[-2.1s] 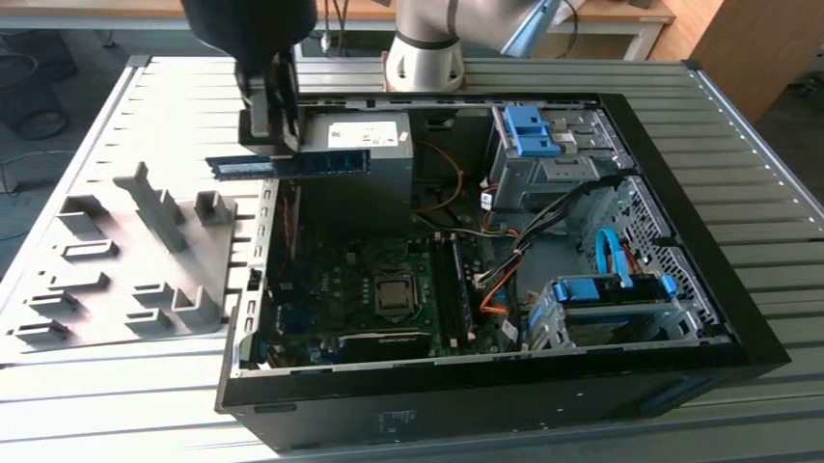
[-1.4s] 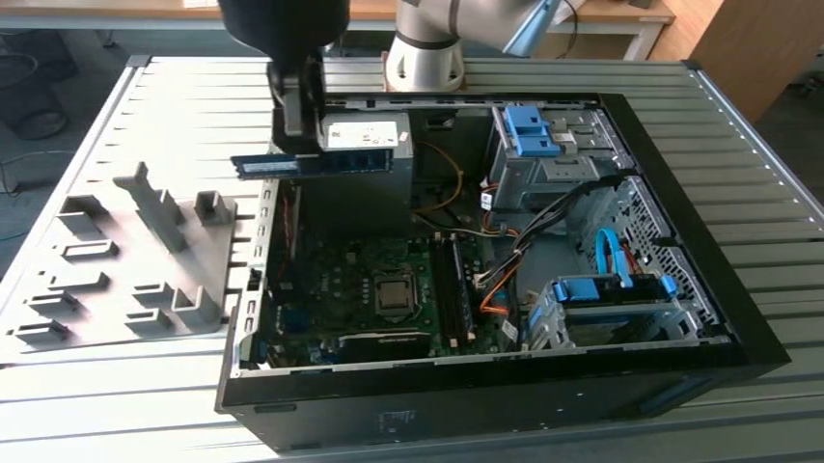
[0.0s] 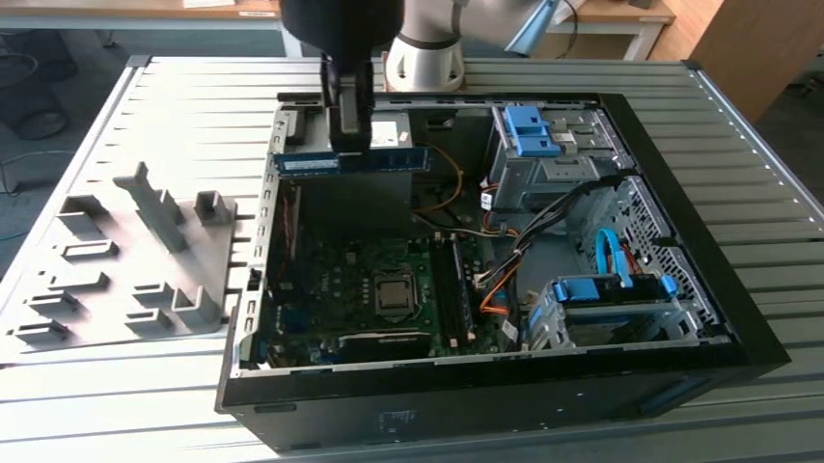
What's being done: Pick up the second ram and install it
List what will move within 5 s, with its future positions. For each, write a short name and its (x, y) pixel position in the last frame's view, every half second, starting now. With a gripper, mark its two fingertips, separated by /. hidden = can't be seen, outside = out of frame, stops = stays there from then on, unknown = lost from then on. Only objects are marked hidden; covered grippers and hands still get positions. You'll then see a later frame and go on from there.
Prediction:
blue RAM stick: (352, 162) (366, 162) (380, 161) (393, 161) (405, 160) (417, 160) (432, 159) (447, 158) (460, 158) (470, 158) (481, 158)
gripper: (350, 166)/(350, 169) (364, 165)/(364, 168) (377, 164)/(378, 167) (390, 163)/(391, 166) (404, 162)/(404, 165) (417, 161)/(417, 164) (430, 160)/(430, 163) (445, 159)/(445, 162) (457, 158)/(458, 161) (470, 157)/(470, 160) (483, 156)/(484, 159)

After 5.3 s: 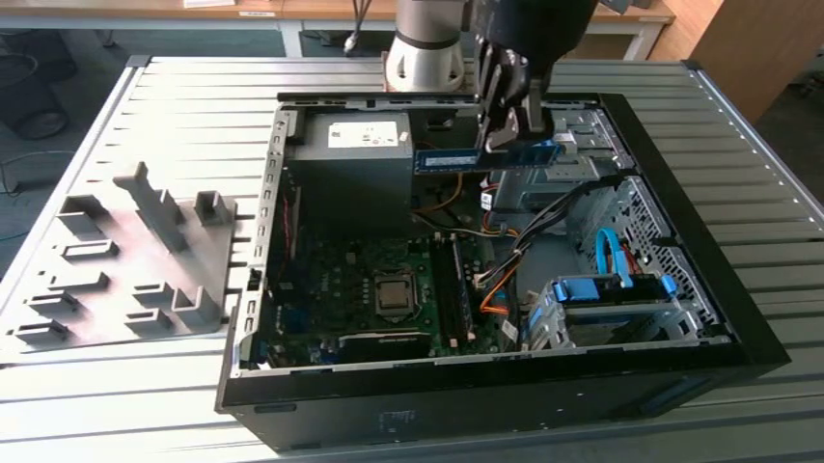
blue RAM stick: (487, 158) (485, 161) (484, 163) (482, 166) (477, 173) (476, 177) (476, 181) (475, 184) (475, 187) (474, 190) (473, 195)
gripper: (485, 159)/(486, 162) (482, 162)/(483, 165) (482, 162)/(483, 165) (481, 166)/(482, 169) (477, 173)/(478, 176) (476, 176)/(477, 179) (476, 179)/(477, 182) (476, 183)/(477, 186) (476, 186)/(478, 189) (477, 189)/(478, 193) (477, 195)/(478, 198)

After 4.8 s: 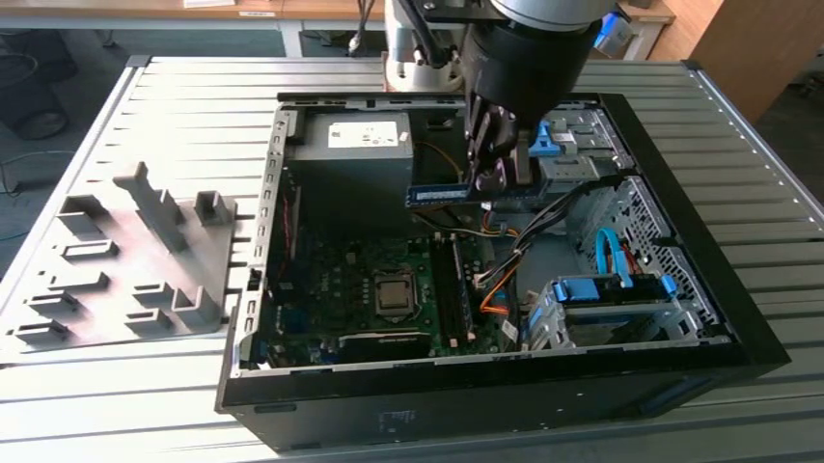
blue RAM stick: (474, 193) (472, 199) (471, 204) (469, 210) (468, 216) (466, 223) (466, 226) (465, 228) (464, 230) stops
gripper: (477, 192)/(478, 196) (477, 198)/(478, 201) (475, 206)/(476, 209) (473, 213)/(474, 216) (472, 219)/(473, 222) (471, 223)/(472, 227) (470, 226)/(471, 229) (470, 228)/(471, 232) stops

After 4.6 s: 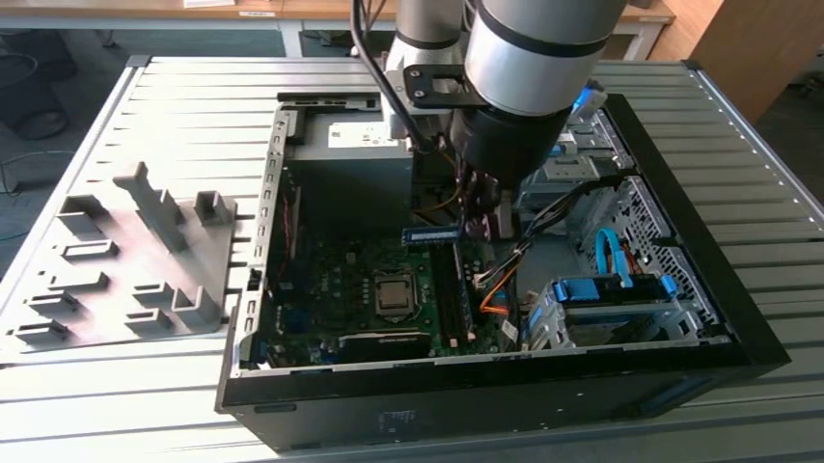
blue RAM stick: (463, 233) (463, 235) (462, 236) (462, 238) (461, 240) (460, 243) (457, 246) (452, 249) (445, 250) stops
gripper: (469, 233)/(469, 236) (468, 235)/(469, 238) (467, 237)/(468, 241) (466, 239)/(467, 242) (466, 240)/(467, 244) (466, 243)/(466, 246) (465, 247)/(465, 250) (455, 249)/(456, 252) (449, 250)/(450, 253) stops

